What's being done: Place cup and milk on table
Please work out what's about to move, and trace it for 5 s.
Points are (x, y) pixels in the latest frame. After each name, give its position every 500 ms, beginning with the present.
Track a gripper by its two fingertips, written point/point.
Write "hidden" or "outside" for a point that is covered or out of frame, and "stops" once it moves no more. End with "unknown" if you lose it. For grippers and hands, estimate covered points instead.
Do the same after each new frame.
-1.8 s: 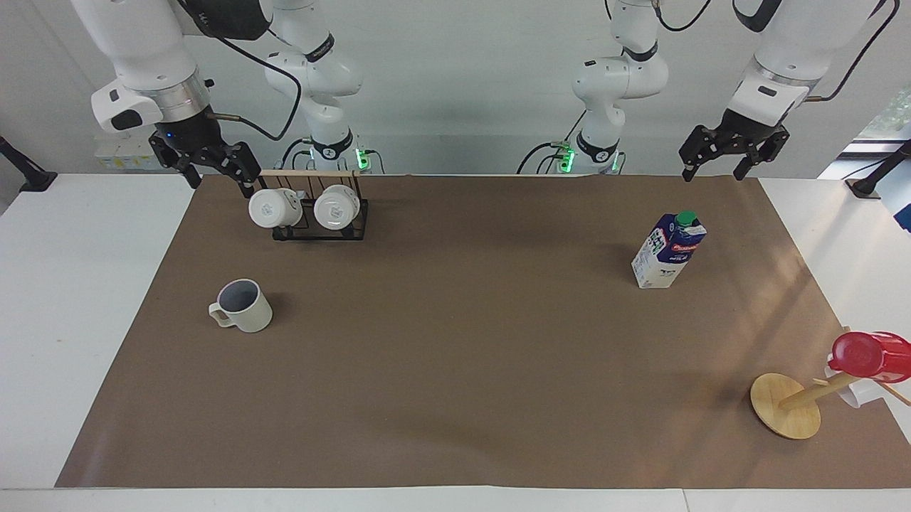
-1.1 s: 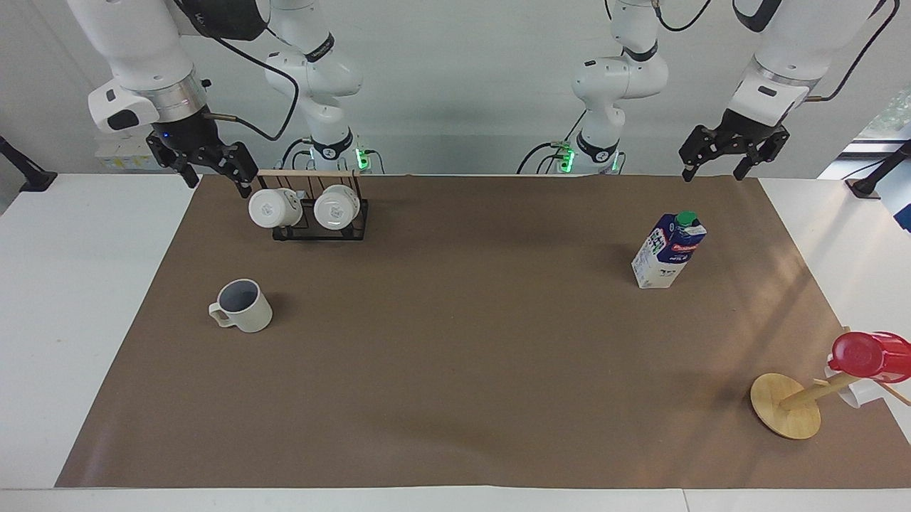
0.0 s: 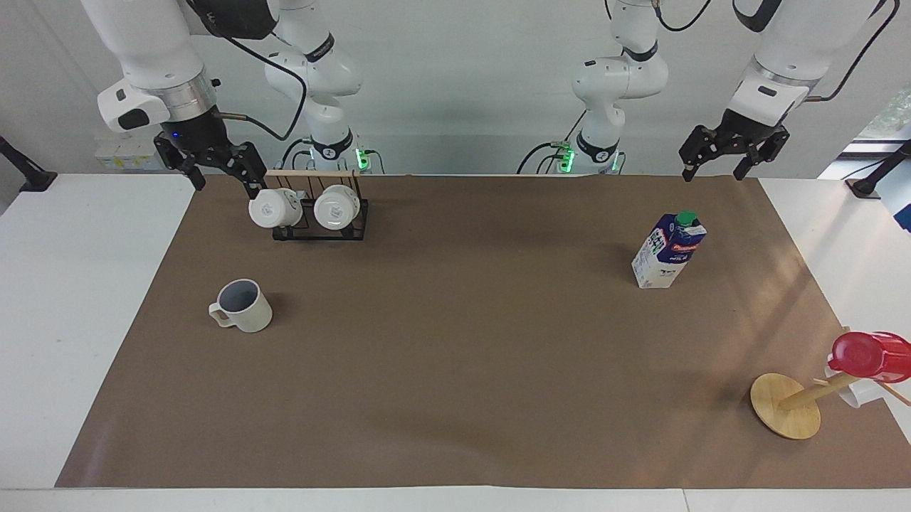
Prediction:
white mug with dark interior: (242, 306) (242, 306) (242, 306) (242, 306) (242, 306) (242, 306) (242, 306) (242, 306) (243, 308) (264, 311) (322, 303)
robot's left gripper: (690, 178)/(738, 176) (690, 178)/(738, 176) (690, 178)/(738, 176) (690, 178)/(738, 176) (689, 177)/(737, 175) (688, 176)/(736, 174) (688, 176)/(736, 174) (689, 173)/(737, 171) (694, 173)/(740, 171) (685, 186)/(730, 184) (683, 202)/(727, 203)
robot's right gripper: (202, 187)/(252, 195) (198, 186)/(248, 195) (198, 186)/(248, 195) (196, 192)/(246, 200) (200, 235)/(251, 240) (207, 296)/(253, 300) (232, 306)/(274, 309) (238, 305)/(279, 308) (253, 308)/(267, 308) (272, 311)/(274, 311) (354, 299)/(356, 299)

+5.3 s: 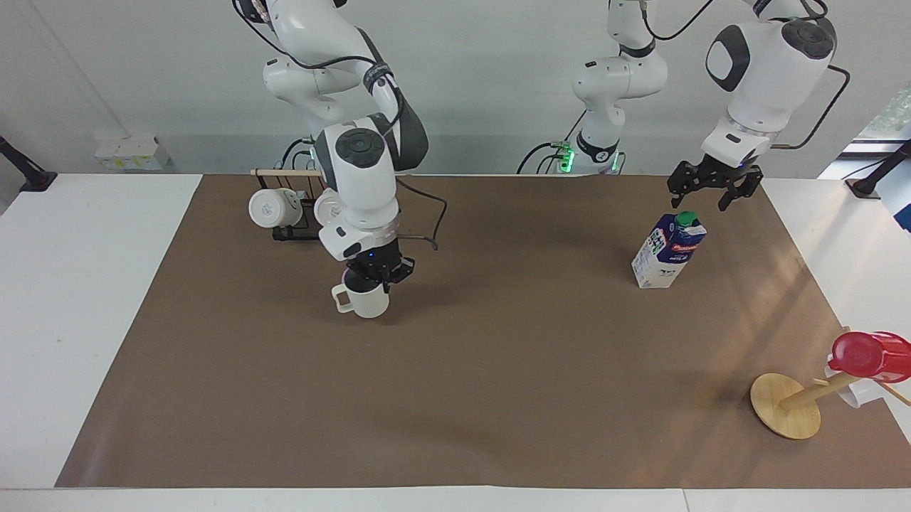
white mug with dark interior: (363, 293) (430, 279) (437, 284) stops
blue and white milk carton: (668, 250) (668, 250) (668, 250) (668, 250) (669, 250) (664, 253) (627, 263) (562, 260) (521, 264) (512, 268) (513, 269)
robot's left gripper: (675, 207)/(718, 209) (671, 221)/(713, 222) (667, 228)/(709, 230) (666, 231)/(704, 233) (670, 234)/(697, 235) (672, 235)/(695, 236) (630, 245)/(651, 244) (555, 232)/(575, 231) (508, 251)/(527, 248) (505, 255)/(530, 251) (506, 250)/(548, 245)
robot's right gripper: (392, 288)/(394, 288) (449, 279)/(451, 280) (445, 278)/(462, 281) (434, 273)/(473, 281) (373, 250)/(417, 261) (254, 210)/(302, 220) (215, 195)/(265, 203) stops

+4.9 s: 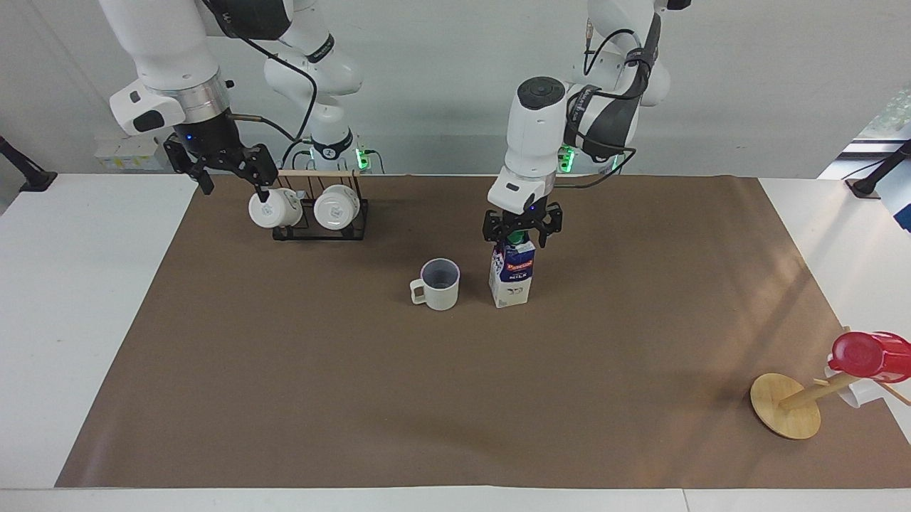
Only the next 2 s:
robot's left gripper: (499, 252)/(540, 247) (558, 221)/(603, 217) (638, 189)/(686, 188) (666, 177)/(713, 175) (672, 176)/(719, 173)

